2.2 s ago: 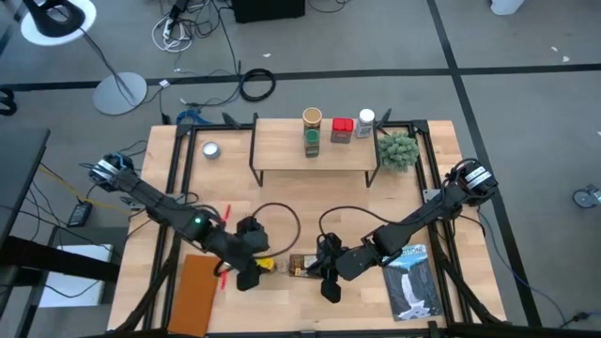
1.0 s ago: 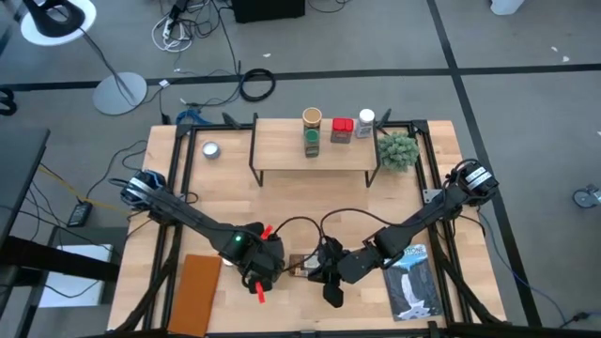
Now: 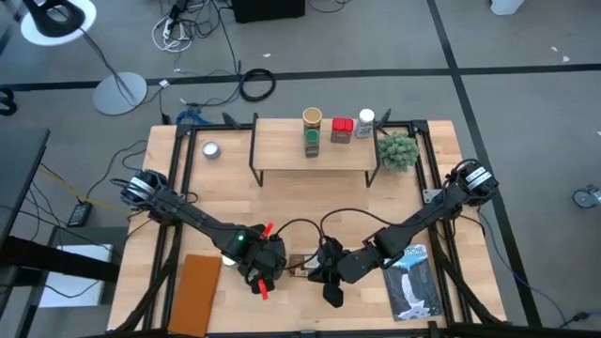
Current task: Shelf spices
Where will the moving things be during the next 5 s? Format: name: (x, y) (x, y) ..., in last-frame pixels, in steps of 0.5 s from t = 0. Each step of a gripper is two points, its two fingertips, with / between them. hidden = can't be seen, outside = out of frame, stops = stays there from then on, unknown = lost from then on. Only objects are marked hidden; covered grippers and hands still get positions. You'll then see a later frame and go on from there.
robot's left gripper: (267, 251)/(270, 272) (266, 250)/(269, 268) (268, 253)/(270, 268) (267, 255)/(268, 271) (272, 228)/(270, 245) (274, 163)/(273, 179) (269, 120)/(270, 134) (263, 112)/(265, 125) (263, 111)/(265, 124) (268, 117)/(271, 129) (263, 117)/(265, 129)

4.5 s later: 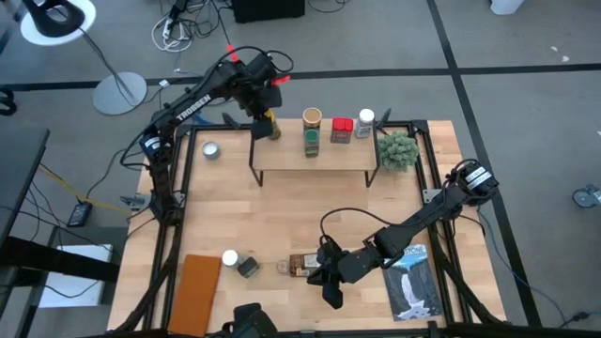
robot's left gripper: (268, 117)/(271, 129) (263, 117)/(265, 129) (263, 118)/(265, 131) (262, 116)/(265, 134) (259, 112)/(263, 133) (255, 101)/(262, 122) (254, 122)/(263, 147) (243, 183)/(248, 210) (221, 220)/(226, 246) (219, 242)/(222, 266) (232, 246)/(236, 268)
robot's right gripper: (308, 283)/(308, 280) (308, 283)/(308, 280) (308, 283)/(308, 280) (308, 283)/(308, 280) (308, 283)/(308, 280) (308, 283)/(308, 280) (308, 283)/(308, 281) (308, 282)/(308, 280) (305, 275)/(306, 273) (310, 281)/(310, 280) (321, 295)/(321, 295)

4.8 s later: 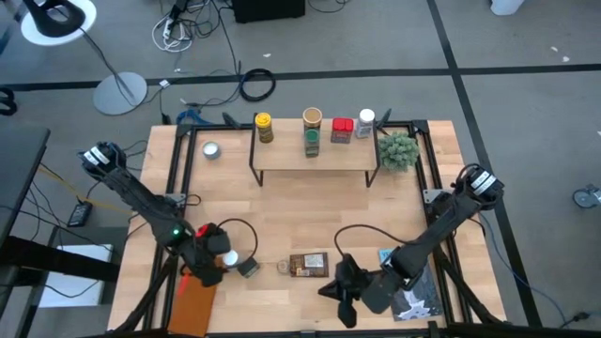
white-lid spice jar: (233, 259) (246, 253) (260, 248) (271, 243) (272, 244) (272, 244) (277, 237) (283, 229) (288, 221) stops
black-lid spice container: (248, 268) (254, 269) (261, 270) (266, 271) stops
robot's left gripper: (226, 249)/(228, 272) (253, 239)/(258, 261) (284, 226)/(290, 248) (276, 219)/(281, 243) (249, 206)/(257, 229) (248, 214)/(254, 237) (253, 217)/(259, 240) (255, 220)/(261, 243) (256, 223)/(261, 246) (255, 228)/(258, 251) (250, 238)/(249, 262)
robot's right gripper: (319, 292)/(319, 292) (321, 296)/(321, 295) (321, 296)/(321, 295) (316, 286)/(316, 286) (303, 271)/(303, 271) (268, 271)/(268, 271) (266, 251)/(266, 251) (297, 236)/(297, 236) (300, 247)/(300, 247) (308, 264)/(308, 264) (312, 263)/(312, 263)

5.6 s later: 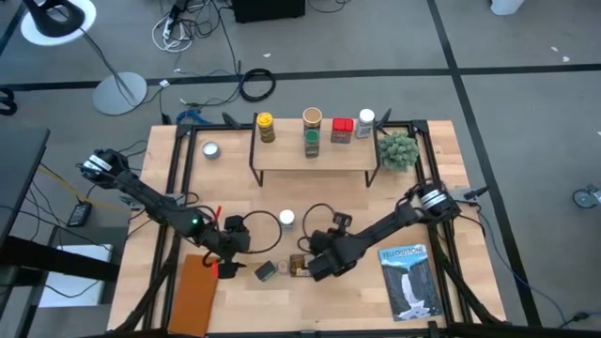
green-lid spice jar: (312, 143) (312, 143) (312, 143) (312, 143) (312, 143) (312, 143) (312, 143) (312, 143) (308, 143) (303, 142) (298, 142)
robot's right gripper: (330, 234)/(330, 233) (341, 245)/(341, 245) (343, 257)/(344, 257) (341, 257)/(341, 257) (332, 254)/(332, 254) (325, 232)/(325, 232) (314, 193)/(314, 193) (324, 154)/(324, 154) (318, 147)/(318, 147) (311, 148)/(311, 148) (306, 141)/(306, 141)

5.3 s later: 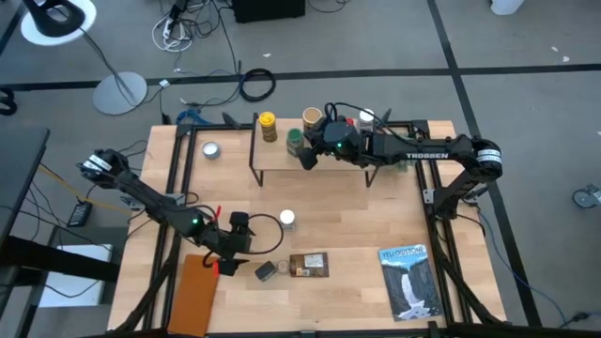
robot's right gripper: (304, 135)/(304, 135) (302, 140)/(302, 140) (298, 146)/(298, 146) (297, 141)/(297, 141) (298, 143)/(298, 143) (308, 187)/(308, 187) (302, 204)/(303, 202) (294, 223)/(297, 207) (283, 228)/(283, 206) (286, 225)/(286, 206) (287, 223)/(287, 207)

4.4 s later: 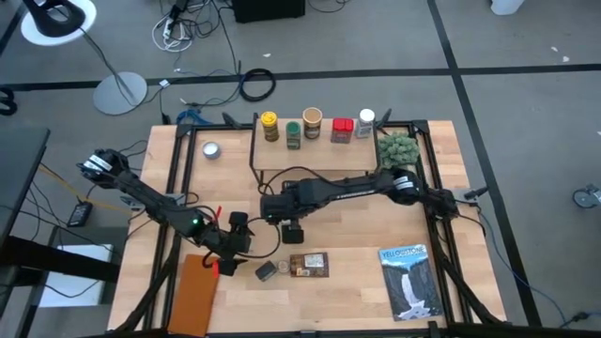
white-lid spice jar: hidden hidden hidden hidden (340, 160) (366, 159) (368, 152) stops
robot's right gripper: (286, 225)/(286, 206) (287, 223)/(287, 205) (292, 223)/(292, 211) (312, 215)/(312, 202) (341, 171)/(342, 157) (373, 162)/(374, 149) (371, 153)/(371, 140) (372, 149)/(370, 137) stops

